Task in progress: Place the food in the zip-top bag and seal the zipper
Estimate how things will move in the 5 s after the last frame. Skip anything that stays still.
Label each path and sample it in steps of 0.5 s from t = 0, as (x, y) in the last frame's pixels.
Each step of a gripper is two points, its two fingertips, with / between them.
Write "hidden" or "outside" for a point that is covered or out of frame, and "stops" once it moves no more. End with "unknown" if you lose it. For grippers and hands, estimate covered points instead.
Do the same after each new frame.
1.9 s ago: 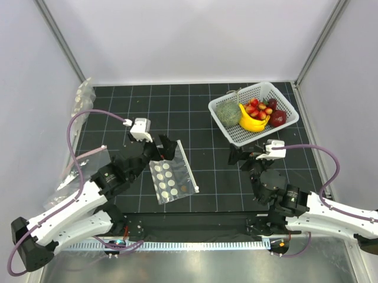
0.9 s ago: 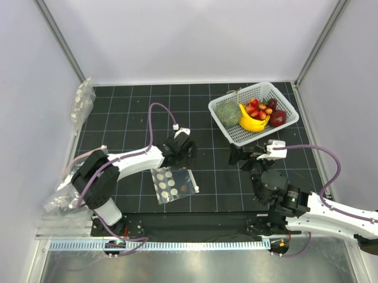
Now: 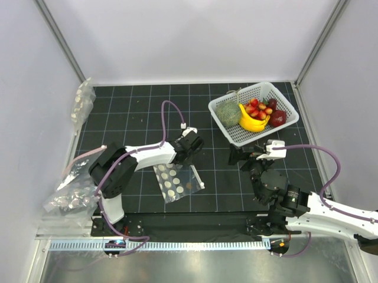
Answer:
clear zip-top bag with white dots: (174, 172) (174, 172) (174, 172) (174, 170) (175, 166) (177, 165) (178, 160) (189, 154) (191, 155) (182, 153) (180, 153)
robot's left gripper: (186, 163)/(187, 163) (176, 162)/(193, 164) (182, 164)/(201, 169) (181, 164)/(198, 168) (191, 167)/(194, 167) (191, 170)/(191, 170) (186, 158)/(186, 158) (191, 157)/(191, 157) (194, 160)/(194, 160) (184, 157)/(184, 157) (185, 156)/(185, 156)
robot's right gripper: (230, 144)/(253, 146) (213, 154)/(235, 150) (235, 147)/(255, 147) (234, 147)/(254, 148) (235, 147)/(255, 148) (226, 150)/(247, 148) (209, 158)/(218, 154) (194, 170)/(202, 161) (193, 173)/(201, 163) (183, 185)/(188, 176) (185, 180)/(193, 168)

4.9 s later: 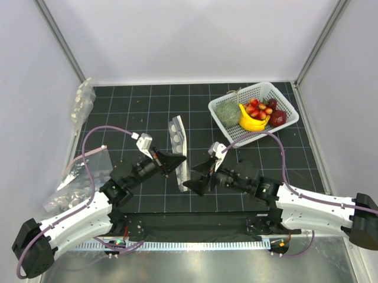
clear zip-top bag with white dots: (180, 152) (181, 155) (185, 157) (189, 156) (189, 156) (190, 155) (196, 155) (196, 154) (197, 153) (206, 153) (227, 154)
robot's left gripper: (185, 156)/(185, 156) (187, 158)/(187, 158) (190, 160)/(190, 160) (192, 161)/(192, 161) (192, 157)/(192, 157) (192, 158)/(192, 158) (195, 160)/(195, 160) (194, 159)/(194, 159) (194, 158)/(194, 158) (196, 160)/(197, 160) (179, 146)/(190, 156)
robot's right gripper: (184, 183)/(192, 169) (184, 182)/(190, 173) (185, 180)/(187, 176) (184, 180)/(185, 178) (189, 174)/(189, 174) (186, 176)/(191, 169) (186, 176)/(190, 170) (187, 173)/(192, 168) (187, 169)/(192, 163) (188, 167)/(188, 167) (212, 151)/(212, 151)

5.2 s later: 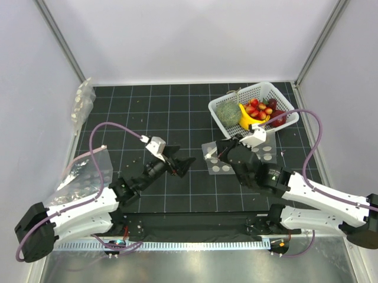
clear zip-top bag with white dots: (240, 154) (236, 152) (228, 156) (224, 157) (218, 158) (217, 173) (224, 188) (225, 193) stops
robot's left gripper: (181, 147)/(195, 157) (191, 151)/(200, 169) (193, 157)/(197, 164) (192, 157)/(192, 157) (185, 157)/(185, 157) (189, 171)/(189, 171) (193, 181)/(193, 181) (193, 183)/(193, 183) (193, 183)/(193, 183) (193, 184)/(193, 184) (194, 186)/(194, 186)
robot's right gripper: (218, 142)/(218, 142) (218, 142)/(219, 142) (208, 148)/(208, 149) (201, 143)/(213, 150) (199, 161)/(212, 148) (197, 176)/(202, 161) (191, 181)/(194, 170) (191, 183)/(193, 171) (192, 181)/(192, 179) (191, 186)/(193, 175) (190, 185)/(191, 180)

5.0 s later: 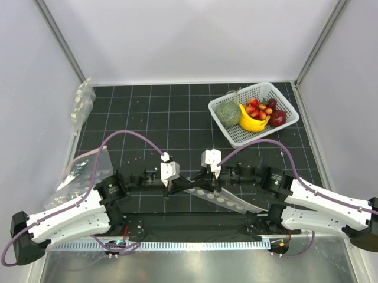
clear zip-top bag with white dots: (222, 195) (218, 195) (206, 188) (180, 172) (184, 173) (186, 182) (187, 185) (185, 183) (178, 181) (190, 184) (191, 187)
robot's left gripper: (194, 186)/(194, 186) (190, 179)/(190, 179) (177, 164)/(177, 164) (143, 155)/(143, 155) (145, 155)/(145, 155) (176, 168)/(176, 168) (175, 169)/(175, 169) (174, 168)/(174, 168) (176, 169)/(176, 169) (181, 173)/(181, 173) (171, 165)/(171, 165)
robot's right gripper: (190, 184)/(190, 180) (191, 178)/(191, 177) (193, 172)/(193, 171) (212, 160)/(213, 158) (210, 165)/(220, 152) (196, 173)/(202, 161) (194, 173)/(196, 167) (195, 171)/(197, 167) (192, 172)/(194, 168) (191, 174)/(193, 169) (193, 178)/(196, 169)

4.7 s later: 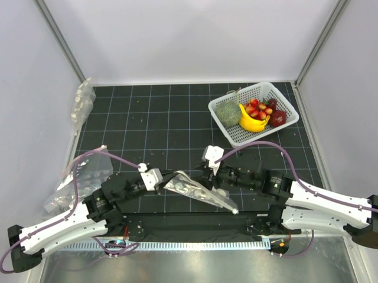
clear zip-top bag with white dots: (198, 190) (183, 185) (181, 181) (182, 180) (182, 180) (180, 179) (181, 179) (180, 178) (182, 183) (186, 179) (174, 173)
robot's left gripper: (180, 172)/(180, 172) (167, 163)/(167, 163) (165, 162)/(165, 162) (164, 161)/(164, 161) (164, 162)/(164, 162) (164, 162)/(164, 162) (164, 162)/(164, 162) (164, 162)/(164, 162) (174, 169)/(174, 169) (180, 168)/(187, 191) (159, 140)/(176, 159)
robot's right gripper: (191, 178)/(194, 169) (191, 183)/(193, 174) (193, 184)/(196, 173) (200, 176)/(202, 170) (200, 181)/(203, 171) (198, 181)/(200, 177) (199, 180)/(203, 171) (201, 174)/(203, 171) (200, 173)/(201, 171) (202, 167)/(202, 167) (194, 160)/(194, 160)

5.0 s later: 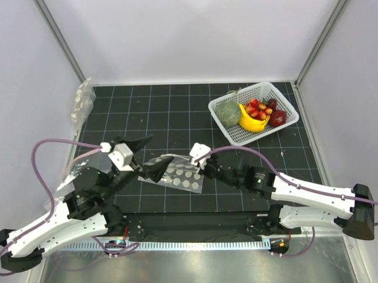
clear zip-top bag with white dots: (174, 173) (176, 176) (184, 176) (183, 180) (179, 186) (182, 190) (184, 195) (186, 198) (185, 197) (184, 194) (187, 193)
robot's left gripper: (156, 137)/(174, 156) (173, 135)/(191, 152) (182, 146)/(197, 165) (180, 158)/(193, 176) (178, 156)/(189, 172) (185, 162)/(193, 178) (184, 165)/(190, 176) (190, 168)/(194, 179) (189, 167)/(194, 179) (191, 169)/(195, 178) (193, 170)/(195, 177)
robot's right gripper: (194, 160)/(194, 160) (190, 161)/(190, 161) (193, 164)/(193, 164) (192, 171)/(192, 171) (192, 176)/(192, 176) (194, 177)/(194, 177) stops

